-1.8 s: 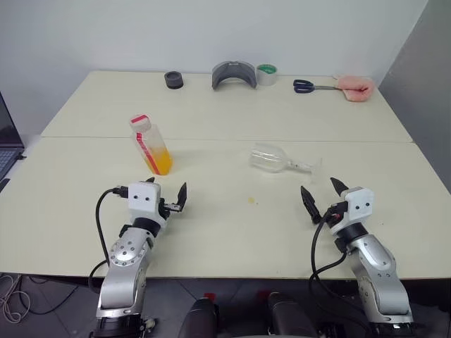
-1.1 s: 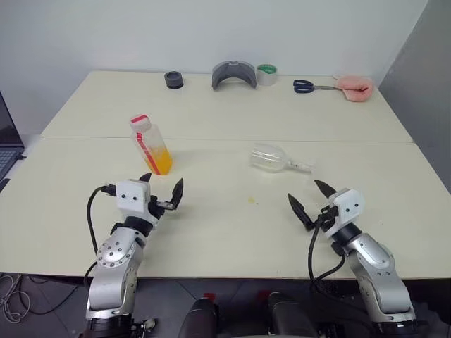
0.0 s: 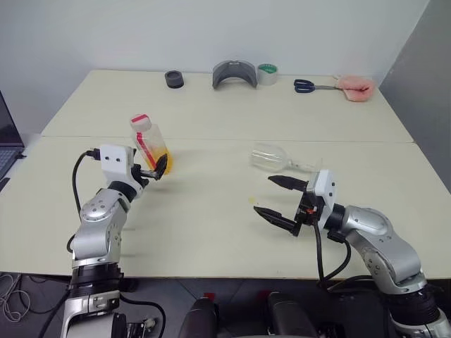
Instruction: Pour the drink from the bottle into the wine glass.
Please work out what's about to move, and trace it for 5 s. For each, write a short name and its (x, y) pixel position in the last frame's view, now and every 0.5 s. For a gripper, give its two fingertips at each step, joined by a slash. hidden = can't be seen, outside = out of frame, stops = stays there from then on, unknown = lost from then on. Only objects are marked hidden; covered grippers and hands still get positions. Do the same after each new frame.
clear bottle with orange drink: (151, 146) (151, 146) (151, 146) (151, 146) (153, 146) (165, 149) (205, 160) (250, 172) (263, 176) (265, 177) (266, 179)
bottle cap with red stripe: (140, 123) (140, 123) (140, 123) (140, 123) (144, 123) (156, 126) (198, 135) (247, 146) (262, 153) (265, 154) (267, 157)
left gripper: (135, 149)/(167, 154) (139, 136)/(171, 140) (139, 129)/(171, 134) (139, 130)/(172, 135) (142, 129)/(166, 132) (158, 131)/(178, 134) (205, 141)/(220, 148) (260, 153)/(269, 164) (276, 159)/(282, 172) (278, 161)/(284, 174) (280, 166)/(285, 179)
right gripper: (253, 206)/(267, 177) (251, 206)/(265, 176) (247, 207)/(261, 177) (245, 209)/(258, 178) (245, 209)/(258, 178) (245, 209)/(259, 179) (250, 199)/(267, 169) (255, 187)/(277, 157) (251, 170)/(276, 143) (249, 157)/(271, 137) (254, 163)/(266, 143)

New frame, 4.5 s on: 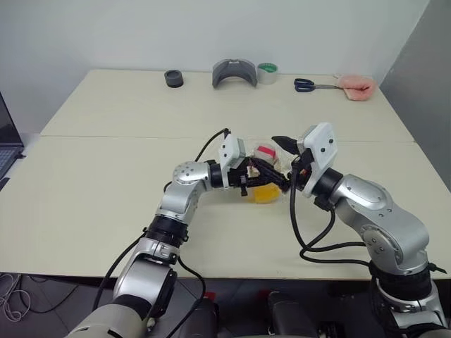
clear bottle with orange drink: (265, 177) (266, 179) (266, 182) (265, 182) (264, 182) (264, 182) (264, 182) (264, 182) (264, 184) stops
bottle cap with red stripe: (265, 154) (267, 157) (268, 158) (267, 159) (266, 160) (265, 162) (265, 163) (265, 163) (265, 164) (266, 167) (266, 169)
left gripper: (278, 161)/(284, 174) (280, 166)/(285, 179) (280, 169)/(285, 183) (279, 170)/(282, 184) (278, 171)/(281, 185) (279, 172)/(282, 186) (279, 172)/(282, 186) (279, 172)/(283, 186) (279, 173)/(283, 187) stops
right gripper: (249, 157)/(271, 137) (254, 163)/(266, 143) (258, 167)/(264, 142) (249, 161)/(271, 138) (244, 159)/(272, 138) (246, 166)/(260, 147) (250, 170)/(264, 149) (254, 174)/(277, 149) (252, 171)/(272, 149) (250, 173)/(265, 152) (249, 175)/(258, 156)

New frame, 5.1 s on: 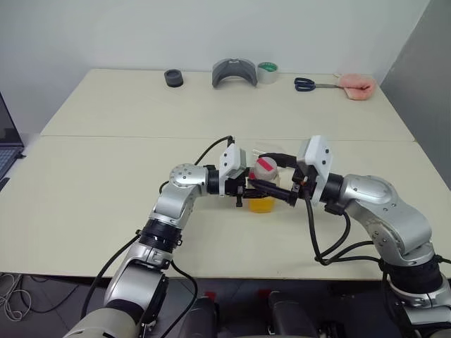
right gripper: (247, 180)/(259, 156) (249, 177)/(265, 150) (252, 172)/(270, 146) (255, 171)/(274, 145) (258, 172)/(276, 146) (260, 174)/(279, 147) (261, 174)/(279, 148) (262, 174)/(280, 148) (263, 173)/(282, 147) (262, 178)/(279, 151) (260, 177)/(277, 150)

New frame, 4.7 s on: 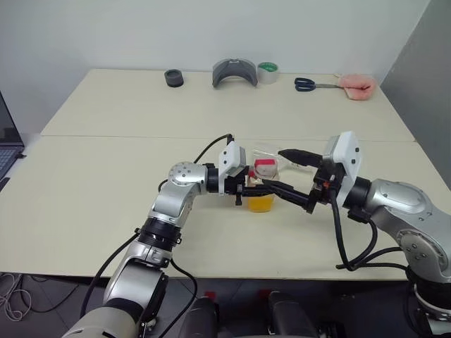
clear bottle with orange drink: (263, 186) (264, 186) (264, 185) (265, 185) (265, 186) (260, 186) (239, 175) (178, 142) (146, 139) stops
bottle cap with red stripe: (266, 166) (266, 166) (267, 165) (267, 165) (281, 163) (339, 180) (360, 218) (360, 218) hidden (364, 220) (362, 219)
left gripper: (279, 175)/(281, 189) (279, 174)/(282, 188) (280, 174)/(283, 188) (281, 174)/(283, 188) (280, 175)/(283, 189) (274, 174)/(278, 188) (248, 161)/(257, 173) (171, 127)/(191, 130) (136, 123)/(158, 126) (134, 123)/(163, 127) (135, 136)/(166, 140)
right gripper: (261, 180)/(278, 152) (260, 176)/(277, 148) (257, 174)/(275, 145) (253, 173)/(269, 147) (268, 166)/(279, 151) (325, 178)/(343, 169) (324, 205)/(352, 194) (258, 187)/(275, 157) (212, 184)/(229, 156) (204, 184)/(221, 156) (204, 184)/(221, 155)

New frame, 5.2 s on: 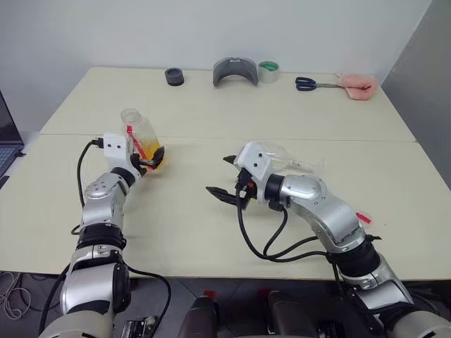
clear wine glass: (282, 161) (282, 161) (282, 161) (282, 161) (282, 161) (282, 161) (281, 160) (271, 136) (275, 135) (281, 144) (253, 144)
left gripper: (132, 142)/(163, 146) (136, 153)/(168, 156) (170, 161)/(197, 174) (206, 165)/(226, 187) (224, 171)/(240, 197) (239, 175)/(252, 204) (240, 174)/(254, 201) (231, 181)/(243, 206) (230, 181)/(241, 203) (229, 177)/(242, 199) (204, 168)/(222, 187)
right gripper: (205, 187)/(223, 158) (207, 186)/(225, 158) (245, 180)/(268, 155) (271, 182)/(298, 157) (281, 177)/(298, 150) (289, 171)/(296, 147) (290, 167)/(292, 155) (273, 146)/(278, 142) (273, 148)/(279, 146) (277, 158)/(283, 156) (249, 157)/(255, 154)

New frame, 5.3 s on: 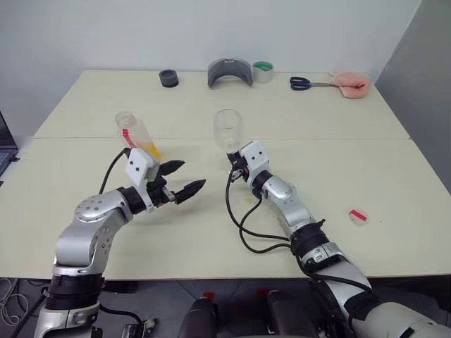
clear bottle with orange drink: (142, 140) (142, 140) (142, 140) (142, 140) (142, 140) (142, 140) (142, 140) (142, 140) (142, 140) (147, 140) (159, 139)
left gripper: (185, 162)/(206, 180) (176, 155)/(198, 176) (175, 146)/(200, 167) (177, 139)/(203, 160) (160, 149)/(189, 162) (140, 160)/(171, 166) (127, 160)/(159, 162) (125, 148)/(158, 151) (127, 144)/(158, 146) (138, 140)/(160, 143) (151, 138)/(172, 142)
right gripper: (228, 154)/(233, 151) (227, 153)/(233, 150) (211, 161)/(240, 147) (233, 174)/(254, 161) (238, 191)/(256, 171) (238, 205)/(254, 178) (237, 211)/(251, 180) (233, 208)/(247, 176) (232, 206)/(246, 174) (232, 202)/(247, 170) (235, 195)/(252, 164)

